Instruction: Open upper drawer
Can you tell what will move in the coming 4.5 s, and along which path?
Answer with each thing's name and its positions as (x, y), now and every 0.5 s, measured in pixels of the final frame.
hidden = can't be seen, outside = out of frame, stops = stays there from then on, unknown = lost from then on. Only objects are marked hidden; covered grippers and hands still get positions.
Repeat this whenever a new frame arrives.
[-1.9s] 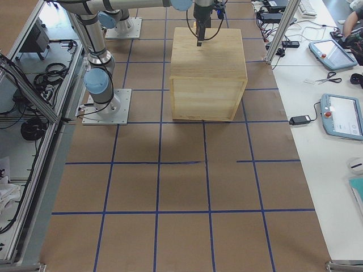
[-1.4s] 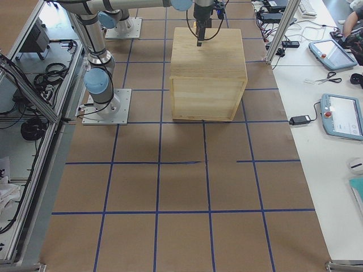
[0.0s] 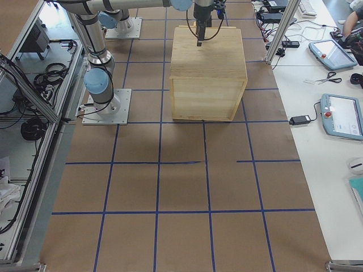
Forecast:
wooden upper drawer: (207, 48) (207, 45) (207, 41) (207, 38) (207, 35) stops

